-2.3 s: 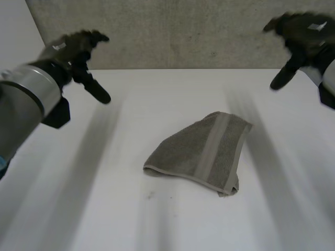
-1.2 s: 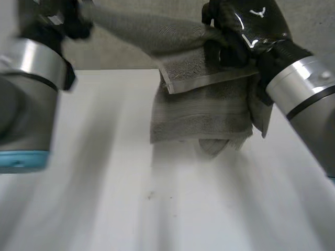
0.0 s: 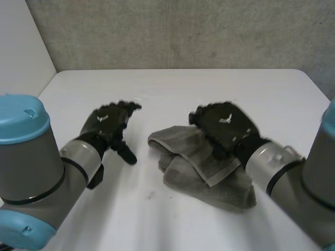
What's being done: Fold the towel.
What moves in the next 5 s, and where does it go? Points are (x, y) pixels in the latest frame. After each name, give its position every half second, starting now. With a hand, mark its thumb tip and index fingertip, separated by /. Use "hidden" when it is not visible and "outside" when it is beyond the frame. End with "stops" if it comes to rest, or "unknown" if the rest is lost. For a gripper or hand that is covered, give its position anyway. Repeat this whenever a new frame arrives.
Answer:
grey towel: (204, 167) (209, 159) (215, 152) (214, 152) (183, 113) (151, 61) (128, 18) (152, 87) (172, 143) (174, 144) (176, 144)
left robot hand: (133, 161)/(140, 107) (158, 171)/(161, 127) (183, 181)/(182, 146) (176, 140)/(179, 120) (129, 79)/(133, 68) (86, 33)/(90, 25) (59, 0)/(63, 0) (80, 76)/(83, 50) (101, 137)/(104, 91) (117, 138)/(125, 93) (134, 139)/(145, 95)
right robot hand: (215, 154)/(192, 121) (219, 157)/(200, 126) (222, 159)/(208, 131) (213, 140)/(204, 115) (242, 77)/(236, 58) (262, 32)/(256, 18) (255, 11)/(250, 0) (261, 73)/(255, 63) (266, 123)/(258, 114) (265, 125)/(257, 116) (264, 127)/(257, 118)

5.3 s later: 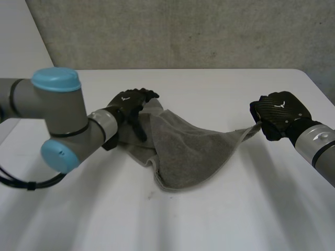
grey towel: (177, 145) (176, 144) (176, 144) (170, 124) (168, 141) (163, 134) (154, 92) (156, 106) (158, 120) (160, 135) (160, 125)
left robot hand: (144, 139)/(158, 96) (135, 164)/(144, 143) (150, 169)/(159, 143) (124, 119)/(127, 109) (99, 110)/(104, 101) (81, 107)/(87, 98) (73, 115)/(80, 105) (81, 126)/(87, 114) (88, 137)/(95, 123) (96, 147)/(103, 132) (72, 116)/(78, 106)
right robot hand: (263, 128)/(256, 119) (263, 130)/(256, 121) (262, 133)/(256, 124) (273, 113)/(265, 102) (261, 99)/(253, 90) (251, 95)/(241, 87) (242, 108)/(229, 98) (229, 132)/(215, 109) (217, 156)/(200, 121) (204, 180)/(185, 132) (176, 190)/(162, 144)

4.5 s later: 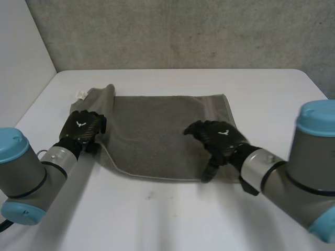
grey towel: (160, 135) (160, 125) (160, 131) (160, 131) (160, 130) (160, 130) (160, 130) (162, 130) stops
left robot hand: (96, 147)/(103, 132) (72, 116)/(78, 106) (75, 126)/(82, 117) (76, 127)/(82, 118) (76, 127)/(82, 118) (82, 143)/(90, 122) (87, 159)/(97, 126) (87, 168)/(98, 133) (86, 168)/(96, 139) (85, 162)/(93, 143) (84, 161)/(92, 143)
right robot hand: (204, 180)/(185, 132) (176, 190)/(162, 144) (192, 165)/(180, 122) (207, 181)/(198, 153) (222, 173)/(218, 155) (231, 168)/(226, 152) (239, 162)/(233, 150) (257, 154)/(251, 143) (262, 154)/(256, 143) stops

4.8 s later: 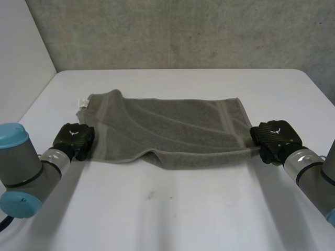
grey towel: (163, 131) (163, 131) (163, 131) (164, 132) (164, 132) (164, 132) (164, 132) (164, 132) (165, 132) (171, 152) (183, 145)
left robot hand: (84, 157)/(91, 146) (84, 167)/(94, 138) (84, 163)/(93, 139) (84, 159)/(92, 138) (84, 154)/(91, 138) (85, 157)/(94, 132) (84, 154)/(92, 136) (83, 149)/(91, 138) (75, 146)/(83, 134) (55, 173)/(63, 163) (75, 132)/(81, 124)
right robot hand: (262, 154)/(255, 143) (261, 155)/(255, 144) (260, 156)/(254, 145) (259, 157)/(253, 146) (259, 157)/(253, 147) (259, 158)/(253, 147) (258, 159)/(253, 148) (258, 159)/(252, 149) (261, 156)/(255, 145) (289, 169)/(279, 163) (277, 137)/(267, 130)

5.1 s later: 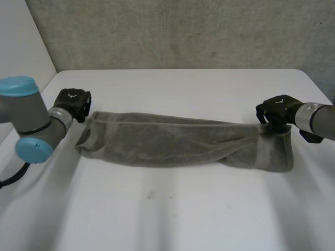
grey towel: (186, 142) (186, 139) (186, 140) (185, 138) (184, 134) (183, 136) (183, 136) (185, 136) (196, 137) (225, 151) (195, 151)
left robot hand: (82, 120)/(87, 113) (91, 110)/(96, 101) (97, 136)/(104, 107) (92, 126)/(96, 110) (88, 113)/(90, 102) (87, 118)/(93, 79) (80, 156)/(92, 121) (87, 157)/(96, 132) (81, 153)/(88, 135) (76, 170)/(91, 125) (86, 123)/(94, 70)
right robot hand: (272, 129)/(262, 121) (264, 126)/(257, 118) (261, 131)/(254, 123) (261, 130)/(253, 121) (263, 113)/(256, 104) (275, 112)/(266, 75) (285, 157)/(270, 127) (279, 158)/(271, 140) (304, 148)/(299, 135) (334, 152)/(329, 135) (178, 154)/(169, 139)

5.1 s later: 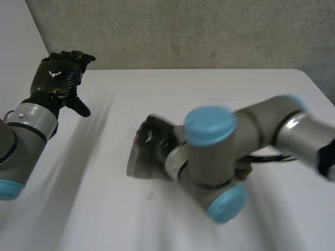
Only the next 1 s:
left robot hand: (87, 114)/(94, 59) (118, 130)/(127, 79) (142, 152)/(154, 102)
right robot hand: (147, 154)/(137, 140) (173, 168)/(157, 147) (246, 175)/(232, 148)

